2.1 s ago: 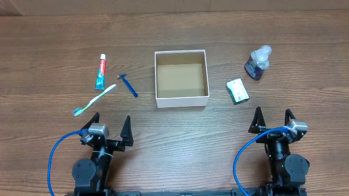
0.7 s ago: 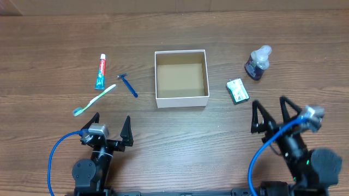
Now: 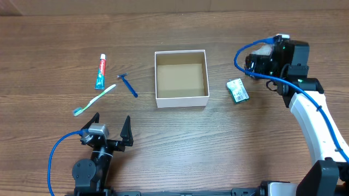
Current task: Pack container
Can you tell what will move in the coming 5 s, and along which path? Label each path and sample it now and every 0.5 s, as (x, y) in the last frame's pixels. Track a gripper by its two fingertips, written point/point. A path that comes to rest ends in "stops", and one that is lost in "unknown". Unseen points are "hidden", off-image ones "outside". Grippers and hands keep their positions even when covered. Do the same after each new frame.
dark soap pump bottle: (257, 63) (256, 62) (251, 48) (250, 48) (249, 48) (249, 48) (251, 50) (251, 49) (255, 42) (217, 49) (179, 56)
right gripper: (248, 66)/(270, 71) (247, 63)/(265, 67) (252, 56)/(265, 59) (251, 51)/(263, 54) (249, 45)/(260, 48) (250, 41)/(260, 45) (251, 39)/(261, 41) (251, 38)/(261, 40) (255, 29)/(265, 32) (216, 36)/(225, 38) (176, 44)/(186, 45)

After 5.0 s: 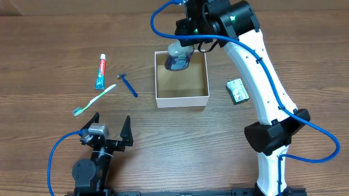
dark soap pump bottle: (179, 56) (173, 59) (167, 63) stops
right gripper: (176, 44)/(186, 45) (170, 47)/(180, 48) (162, 52)/(172, 52) (157, 52)/(177, 50) (199, 41)/(225, 42) (231, 43)/(260, 47) (230, 69)/(257, 71) (229, 81)/(255, 81) (228, 86)/(252, 86) (228, 92)/(248, 91) (232, 93)/(248, 93)

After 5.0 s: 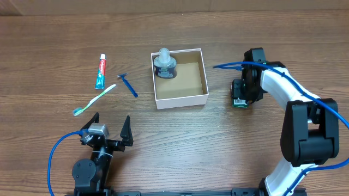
green and white soap packet: (239, 95) (232, 66) (192, 60) (188, 72) stops
left gripper: (98, 113)/(129, 115) (98, 113)/(129, 115) (98, 113)/(129, 115) (98, 113)/(129, 115) (98, 113)/(129, 115) (98, 113)/(129, 115) (97, 113)/(128, 115) (94, 95)/(125, 96) (92, 77)/(122, 77) (90, 65)/(119, 63) (91, 72)/(112, 71)
right gripper: (232, 93)/(248, 93) (224, 64)/(241, 64) (183, 61)/(201, 60) (181, 72)/(196, 71) (178, 71)/(198, 70) (185, 51)/(213, 50) (294, 37)/(322, 50) (297, 38)/(324, 51) (300, 38)/(326, 52) stops

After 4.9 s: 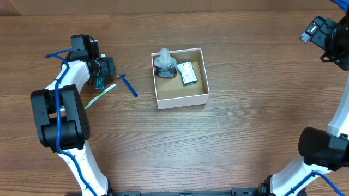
toothpaste tube: (101, 72) (102, 77) (163, 58) (185, 58) (180, 72) (176, 86) (175, 89) stops
left gripper: (89, 71)/(113, 70) (99, 75)/(105, 74) (158, 56)/(164, 60) (166, 52)/(176, 58) (140, 59)/(157, 66) (114, 67)/(138, 74) (114, 79)/(138, 77) (118, 88)/(139, 80) (120, 91)/(135, 83) (124, 88)/(133, 84) (126, 83)/(131, 81)

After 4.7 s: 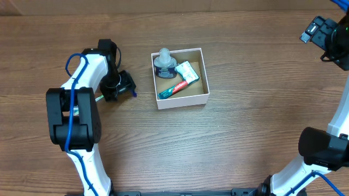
blue razor: (129, 84) (128, 80) (127, 76) (150, 70) (194, 91) stops
green and white toothbrush: (95, 101) (95, 101) (95, 101) (95, 101) (95, 101) (95, 101) (95, 101) (95, 101) (99, 106) (102, 110) (105, 112)
left gripper: (127, 87)/(132, 84) (126, 81)/(131, 79) (125, 75)/(130, 75) (140, 62)/(148, 64) (170, 72)/(183, 77) (113, 74)/(140, 82) (89, 93)/(116, 90) (90, 95)/(114, 99) (96, 96)/(114, 99) (102, 97)/(115, 99) (112, 94)/(117, 96)

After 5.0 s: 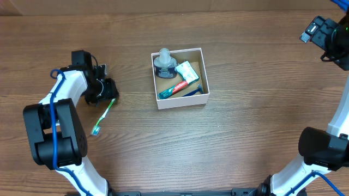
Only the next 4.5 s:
green and white toothbrush: (105, 113) (105, 99) (106, 85) (106, 73) hidden (179, 81) stops
left gripper: (112, 95)/(117, 97) (109, 83)/(114, 85) (105, 72)/(111, 72) (113, 63)/(118, 63) (187, 72)/(191, 76) (184, 65)/(195, 72) (129, 66)/(153, 68) (70, 67)/(109, 64) (57, 88)/(101, 87) (77, 99)/(118, 106)

